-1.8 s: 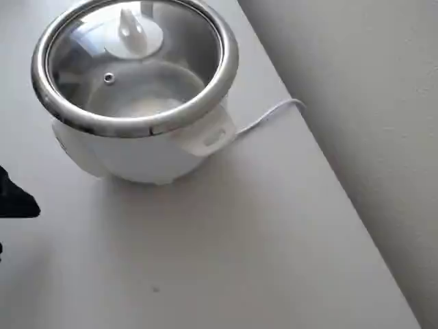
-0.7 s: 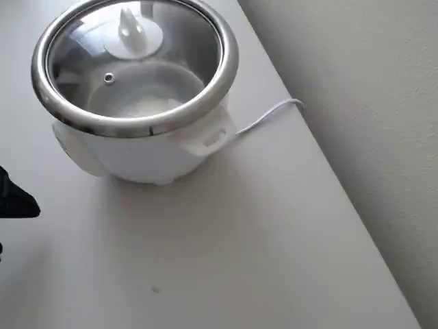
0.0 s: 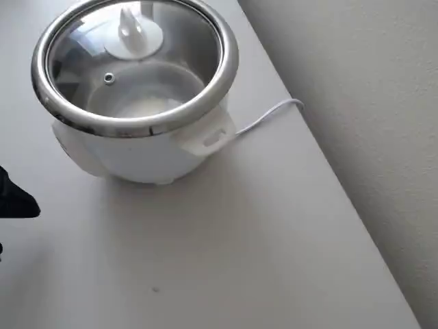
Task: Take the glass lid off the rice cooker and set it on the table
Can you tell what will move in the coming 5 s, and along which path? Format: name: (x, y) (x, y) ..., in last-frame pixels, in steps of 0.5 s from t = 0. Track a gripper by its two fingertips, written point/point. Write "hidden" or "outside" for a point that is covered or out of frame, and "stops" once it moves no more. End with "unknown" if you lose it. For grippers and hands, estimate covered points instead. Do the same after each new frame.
glass lid with white knob: (135, 56) (135, 56) (135, 56) (135, 56) (135, 56) (135, 56) (136, 56) (129, 54) (87, 47) (46, 39) (70, 206)
black robot gripper: (39, 209)/(37, 215) (39, 208)/(37, 214) (40, 207)/(37, 213) (31, 151)/(32, 173) (16, 57)/(23, 106) (40, 18)/(47, 66) (92, 17)/(93, 45) (133, 16)/(129, 27) outside outside (96, 271)/(74, 274)

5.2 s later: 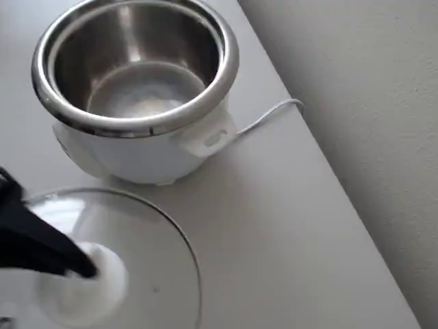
glass lid with white knob: (86, 291) (132, 279) (151, 276) (153, 280) stops
black robot gripper: (96, 271)/(74, 274) (144, 263)/(129, 266) (156, 262)/(141, 267) (143, 267)/(124, 274) (116, 258)/(99, 266) (80, 240)/(69, 247) (44, 222)/(39, 228) (29, 217)/(26, 222) stops

